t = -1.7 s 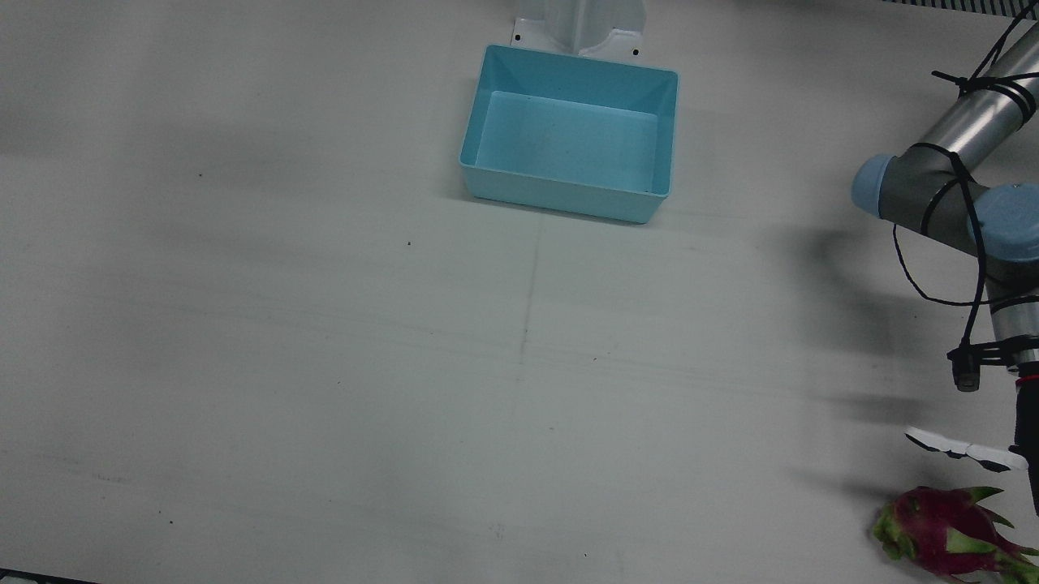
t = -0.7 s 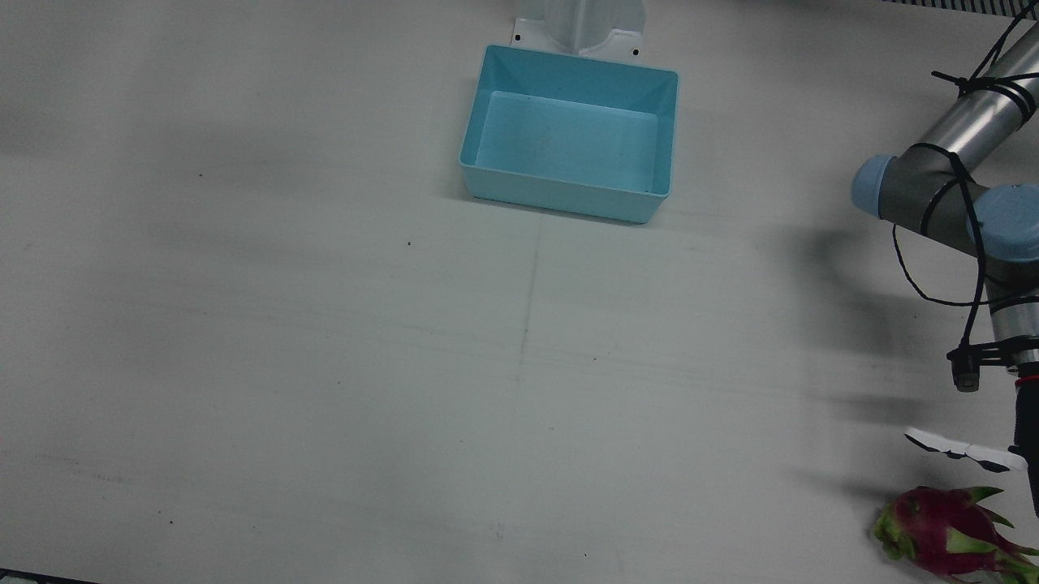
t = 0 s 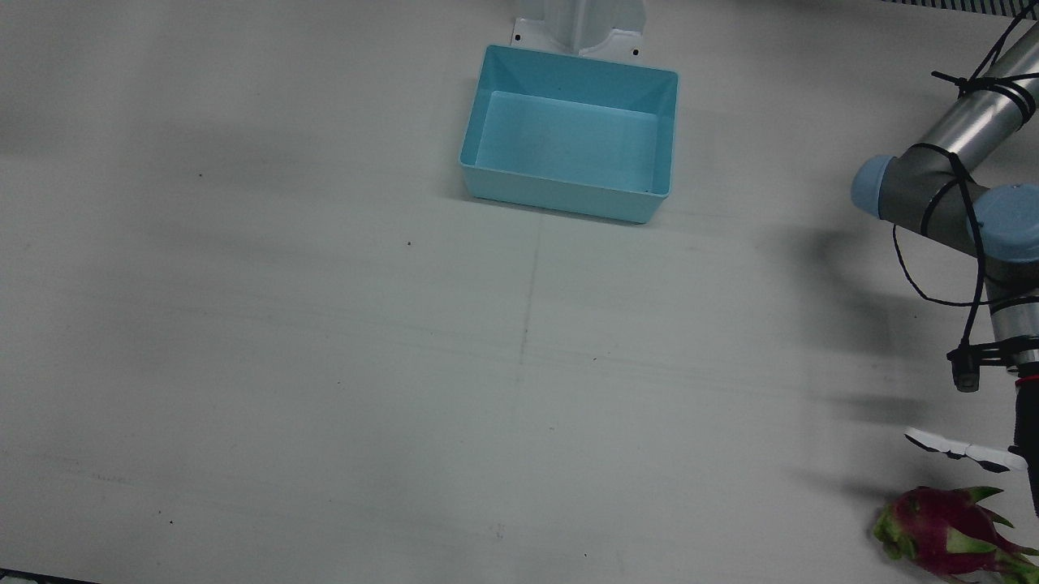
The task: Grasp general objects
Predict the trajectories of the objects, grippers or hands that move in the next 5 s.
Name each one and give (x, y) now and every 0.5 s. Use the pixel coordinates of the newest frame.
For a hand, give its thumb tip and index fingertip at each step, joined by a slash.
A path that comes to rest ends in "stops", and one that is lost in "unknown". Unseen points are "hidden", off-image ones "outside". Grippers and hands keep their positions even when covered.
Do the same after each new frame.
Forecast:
white five-fingered robot hand: (907, 432)/(1000, 582) (907, 432)/(1000, 582) (909, 429)/(1004, 582) (914, 421)/(1014, 582) (916, 430)/(1007, 582) (918, 439)/(1000, 582) (907, 429)/(975, 579) (891, 412)/(943, 573) (889, 431)/(945, 577) (887, 449)/(946, 582) (892, 461)/(951, 582)

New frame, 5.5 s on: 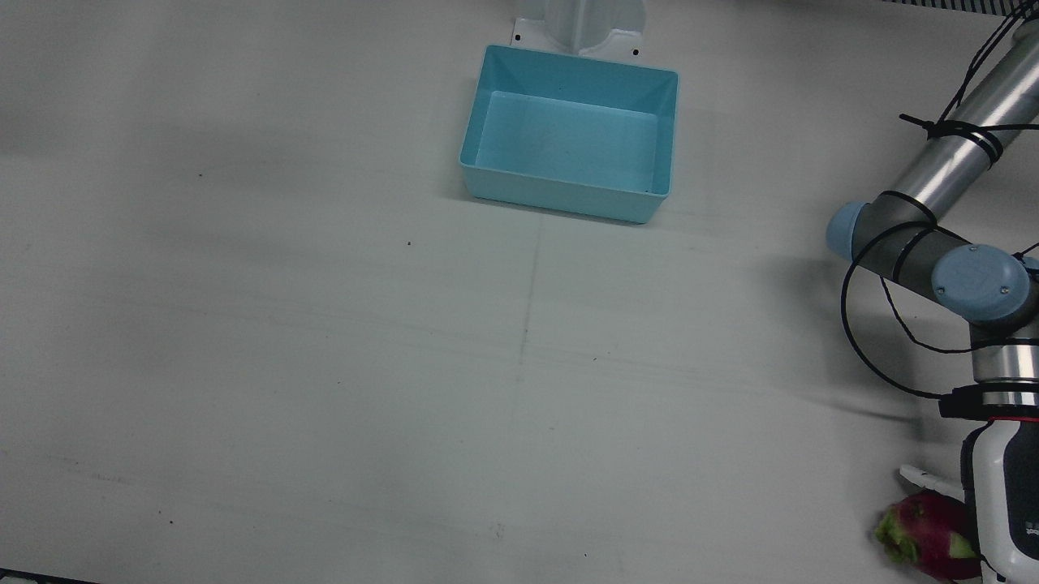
pink dragon fruit: (946, 534) (950, 536) (954, 537) (957, 539) (959, 541) (935, 508) (875, 427) (815, 347) (768, 240) (724, 124) (686, 45)
white five-fingered robot hand: (901, 470)/(958, 582) (900, 470)/(950, 582) (899, 470)/(944, 582) (896, 473)/(943, 582) (894, 475)/(941, 582) (879, 435)/(912, 551) (847, 337)/(846, 474) (816, 239)/(781, 397) (792, 147)/(729, 282) (770, 57)/(681, 157) (745, 0)/(642, 68)

